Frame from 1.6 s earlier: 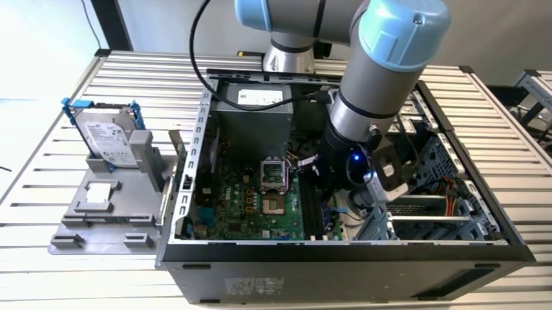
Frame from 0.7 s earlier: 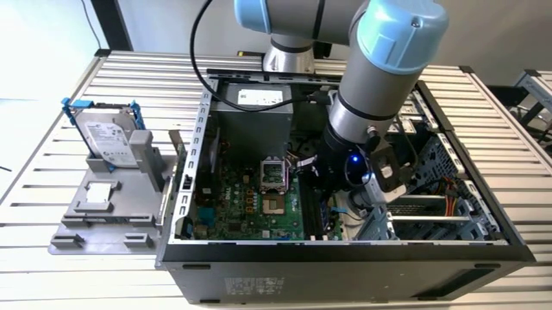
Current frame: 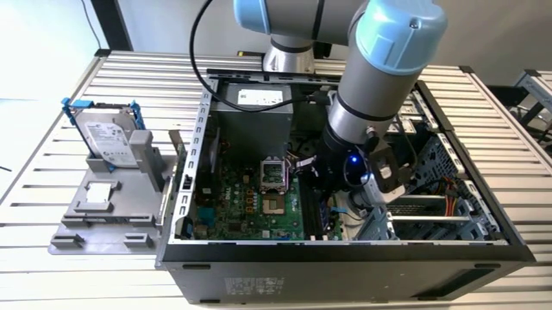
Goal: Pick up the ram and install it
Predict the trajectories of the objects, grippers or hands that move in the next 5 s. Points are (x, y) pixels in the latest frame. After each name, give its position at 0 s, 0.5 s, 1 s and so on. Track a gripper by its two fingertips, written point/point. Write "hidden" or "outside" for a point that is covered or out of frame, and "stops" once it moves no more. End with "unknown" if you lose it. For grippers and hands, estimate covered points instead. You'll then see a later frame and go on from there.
gripper: (322, 198)/(322, 198) (322, 198)/(322, 198) (321, 197)/(321, 197) (321, 198)/(321, 198) (321, 198)/(321, 198) (346, 195)/(299, 193) (349, 189)/(301, 187) (351, 184)/(302, 181) (325, 187)/(325, 187) stops

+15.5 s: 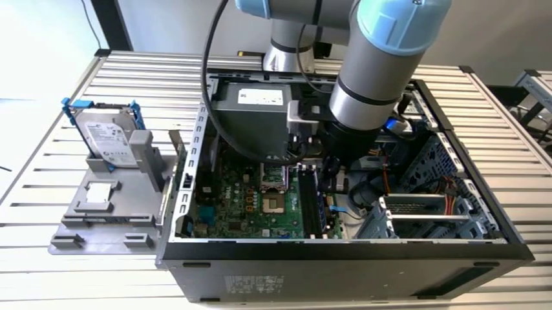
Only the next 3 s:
gripper: (323, 188)/(323, 188) (322, 191)/(322, 191) (321, 193)/(321, 193) (323, 188)/(323, 188) (326, 181)/(326, 181) (328, 173)/(328, 173) (329, 171)/(329, 171)

